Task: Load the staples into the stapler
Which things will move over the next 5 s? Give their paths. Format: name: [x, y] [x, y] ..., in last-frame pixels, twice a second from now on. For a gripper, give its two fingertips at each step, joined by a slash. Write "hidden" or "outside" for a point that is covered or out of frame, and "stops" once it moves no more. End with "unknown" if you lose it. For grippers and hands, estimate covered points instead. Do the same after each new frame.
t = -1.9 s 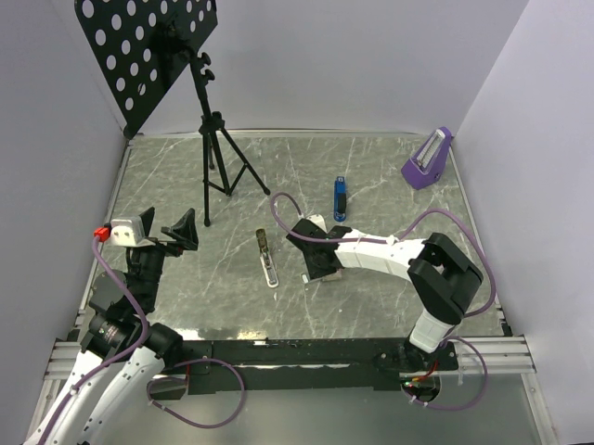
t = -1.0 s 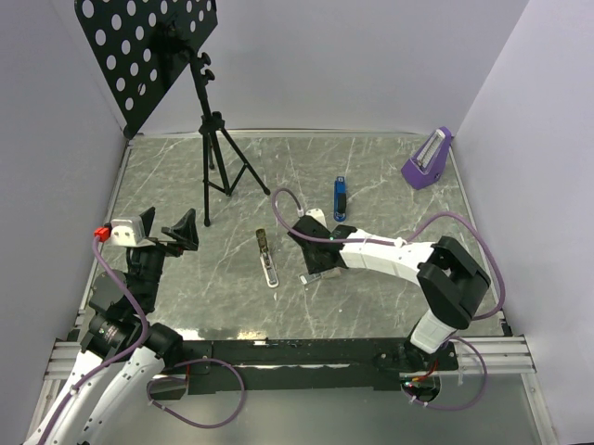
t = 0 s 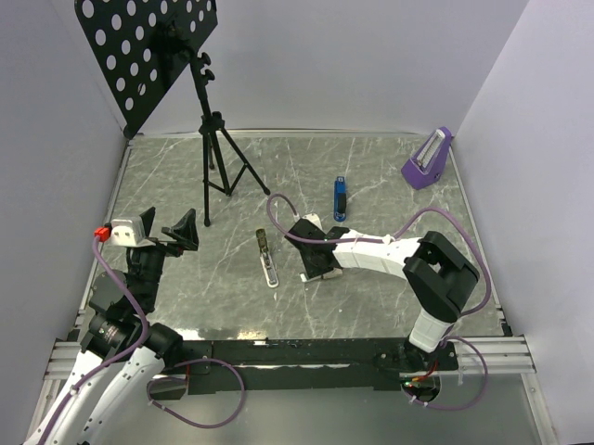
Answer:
robot's right gripper: [313, 272]/[319, 270] [311, 274]/[315, 273] [312, 274]/[314, 273] [307, 264]/[310, 263] [283, 261]/[285, 260] [270, 268]/[272, 267] [268, 264]/[271, 263] [268, 266]/[270, 265] [264, 261]/[267, 260] stops

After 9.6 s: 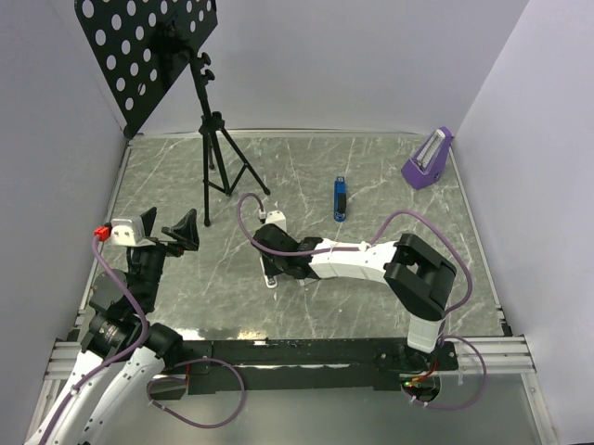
robot's right gripper: [267, 265]/[269, 264] [267, 265]/[269, 264] [268, 265]/[270, 264] [268, 265]/[271, 264] [268, 265]/[270, 264] [268, 265]/[270, 264] [267, 265]/[270, 263] [266, 265]/[272, 263] [266, 267]/[275, 263] [266, 258]/[279, 254] [268, 261]/[282, 255]

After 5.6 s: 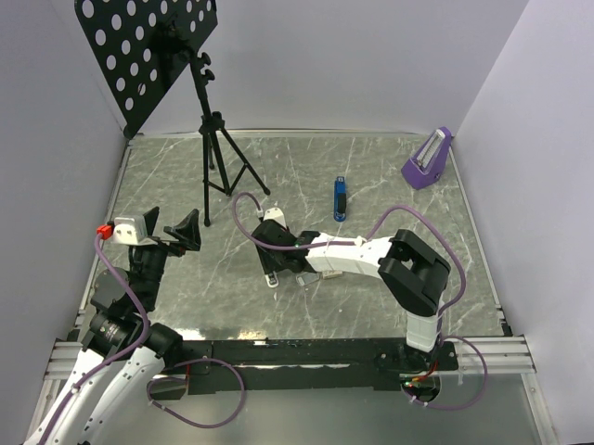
robot's left gripper: [158, 207]/[195, 208] [159, 207]/[196, 209] [161, 206]/[198, 208] [166, 206]/[203, 208] [169, 206]/[205, 208] [186, 207]/[221, 212] [208, 210]/[239, 223] [228, 222]/[252, 243] [235, 235]/[251, 256] [245, 239]/[254, 256] [253, 247]/[258, 258]
robot's right gripper: [267, 264]/[282, 258] [270, 269]/[285, 263] [272, 274]/[286, 267] [265, 281]/[279, 268] [271, 285]/[287, 272] [288, 263]/[305, 253] [296, 245]/[308, 238] [301, 243]/[308, 243] [301, 250]/[307, 251] [298, 248]/[303, 249] [295, 246]/[299, 247]

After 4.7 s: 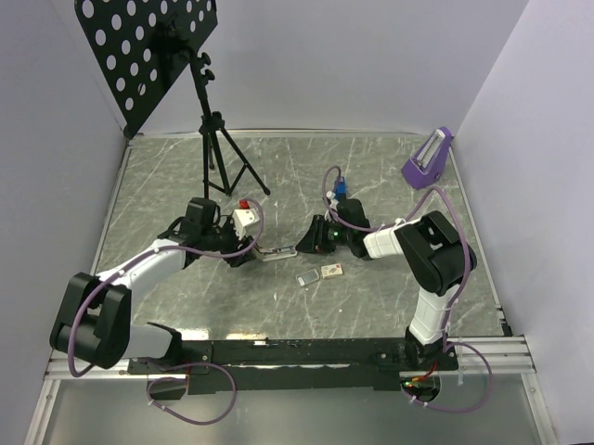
robot's left gripper: [248, 242]/[256, 257] [256, 249]/[259, 257] [258, 248]/[261, 256] [270, 244]/[274, 252] [286, 248]/[289, 256] [285, 250]/[292, 262] [284, 234]/[297, 252] [282, 241]/[293, 256] [286, 243]/[293, 252] stops
robot's right gripper: [296, 247]/[301, 248] [295, 246]/[298, 247] [294, 246]/[298, 247] [294, 246]/[298, 246] [294, 246]/[297, 247] [294, 246]/[298, 246] [304, 248]/[310, 249] [320, 239]/[327, 239] stops

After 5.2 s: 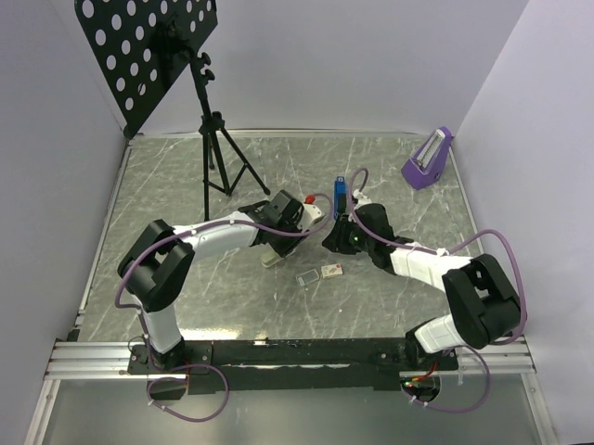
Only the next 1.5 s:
robot's left gripper: [284, 242]/[291, 251] [268, 227]/[288, 247] [202, 204]/[234, 203] [118, 224]/[150, 210]
robot's right gripper: [323, 243]/[330, 243] [332, 237]/[342, 238] [360, 232]/[383, 235] [398, 234]/[429, 243]

